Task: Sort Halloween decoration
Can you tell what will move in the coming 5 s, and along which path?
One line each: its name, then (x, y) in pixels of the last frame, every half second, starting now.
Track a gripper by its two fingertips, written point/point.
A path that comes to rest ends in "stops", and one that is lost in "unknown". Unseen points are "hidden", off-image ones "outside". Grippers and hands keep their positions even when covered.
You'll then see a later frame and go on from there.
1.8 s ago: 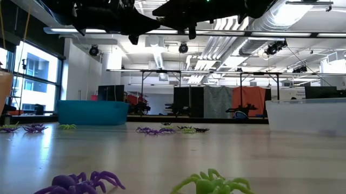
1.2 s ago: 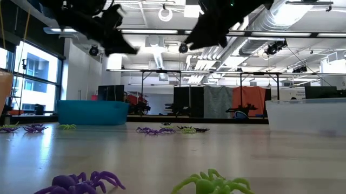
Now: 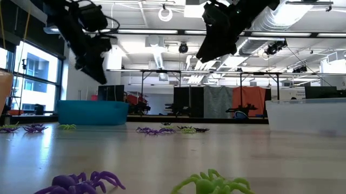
black toy spider: (166, 124) (166, 124) (166, 124) (166, 124) (166, 124) (162, 124) (161, 124) (162, 114) (151, 93) (77, 54) hidden
robot's left gripper: (106, 82)/(107, 81) (137, 75)/(139, 73) (156, 98)/(157, 97) (164, 112)/(166, 112) (164, 122)/(165, 122) (159, 124)/(161, 124) (154, 129)/(154, 129) (158, 113)/(158, 113) (146, 88)/(146, 88) (73, 48)/(73, 48) outside
robot's right gripper: (197, 59)/(201, 63) (214, 78)/(218, 81) (225, 84)/(229, 86) (228, 85)/(231, 87) stops

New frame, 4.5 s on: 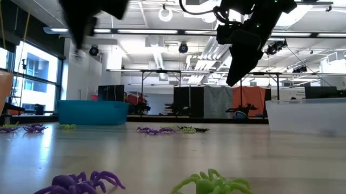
robot's left gripper: (73, 48)/(73, 48) outside outside outside outside (128, 66)/(129, 65) (131, 95)/(131, 94) (136, 114)/(136, 113) (143, 113)/(143, 113) (145, 112)/(146, 112) (146, 112)/(151, 111)
robot's right gripper: (228, 85)/(230, 86) (229, 85)/(231, 87) (231, 85)/(231, 87) (231, 85)/(230, 87) (235, 87)/(234, 88) (264, 95)/(261, 95) (273, 94)/(269, 94) (266, 93)/(264, 93) (252, 90)/(253, 89) (244, 88)/(247, 88) (243, 88)/(246, 88)

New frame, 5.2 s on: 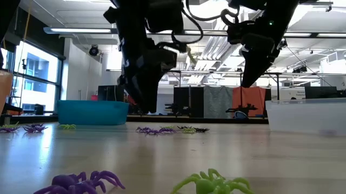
purple toy spider: (144, 130) (143, 128) (143, 127) (142, 125) (134, 106) (145, 65) (154, 29) (162, 22) (171, 12) (180, 11) (183, 8)
robot's left gripper: (145, 115)/(151, 115) (138, 133)/(144, 135) (137, 134)/(137, 134) (141, 122)/(141, 122) (130, 114)/(130, 114) (148, 52)/(148, 52) (153, 26)/(153, 26) (162, 16)/(162, 16) (171, 6)/(171, 6) (182, 6)/(182, 6) (183, 5)/(183, 5)
robot's right gripper: (243, 88)/(246, 88) (241, 87)/(244, 87) (240, 86)/(243, 87) (238, 86)/(241, 86) (235, 79)/(235, 82) (236, 70)/(236, 71) (191, 22)/(194, 30) (193, 26)/(197, 36) (190, 20)/(194, 31) (182, 9)/(185, 19) (175, 6)/(177, 15)

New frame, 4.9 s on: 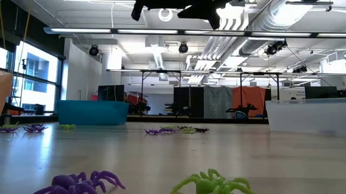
purple toy spider: (183, 8) (182, 8) (183, 8) (232, 38) (269, 59) hidden hidden hidden hidden hidden hidden
robot's left gripper: (183, 5)/(183, 5) (183, 5)/(183, 5) (183, 6)/(185, 3) (178, 4)/(181, 1) (170, 21)/(172, 19) (168, 25)/(170, 23) (157, 43)/(159, 41) (141, 81)/(142, 80) (106, 66)/(106, 64) (101, 45)/(102, 43) (97, 44)/(98, 41)
robot's right gripper: (175, 6)/(177, 16) (176, 11)/(176, 11) (177, 12)/(177, 12) (207, 30)/(207, 30) (301, 70)/(301, 70) (306, 102)/(307, 102) (288, 86)/(292, 87) (223, 71)/(225, 75) (178, 107)/(181, 111) (164, 129)/(168, 133) (170, 140)/(173, 141)

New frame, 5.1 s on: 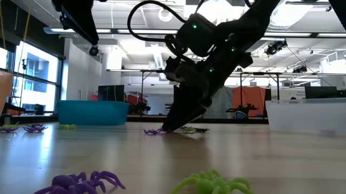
purple toy spider: (165, 130) (169, 130) (169, 130) (178, 107) (224, 79) (296, 99) hidden hidden hidden hidden hidden
green toy spider: (188, 130) (188, 130) (188, 130) (193, 131) stops
robot's left gripper: (96, 44)/(97, 42) (95, 45)/(96, 42) (95, 45)/(96, 42) (95, 45)/(96, 42) (95, 45)/(96, 42) (104, 41)/(106, 38) (106, 40)/(108, 37) (118, 49)/(120, 47) (159, 88)/(160, 88) (162, 125)/(163, 126) (160, 130)/(161, 131)
robot's right gripper: (171, 141)/(174, 142) (180, 145)/(181, 144) (179, 137)/(179, 137) (177, 107)/(177, 107) (231, 78)/(231, 78) (302, 99)/(302, 99) (308, 102)/(310, 103) (312, 101)/(316, 104) (293, 67)/(295, 73) (289, 57)/(291, 63) (290, 59)/(292, 64)

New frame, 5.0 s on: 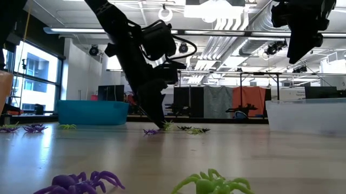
green toy spider: (167, 126) (165, 126) (165, 129) (166, 129) (170, 129) (170, 129) (161, 120) (151, 110) (145, 103) hidden hidden
robot's left gripper: (160, 130)/(161, 131) (155, 138)/(156, 139) (163, 113)/(164, 112) (161, 123)/(161, 123) (159, 134)/(159, 137) (157, 139)/(157, 139) (157, 137)/(157, 137) (159, 115)/(159, 115) (130, 89)/(130, 89) (97, 93)/(97, 93) (93, 101)/(93, 101)

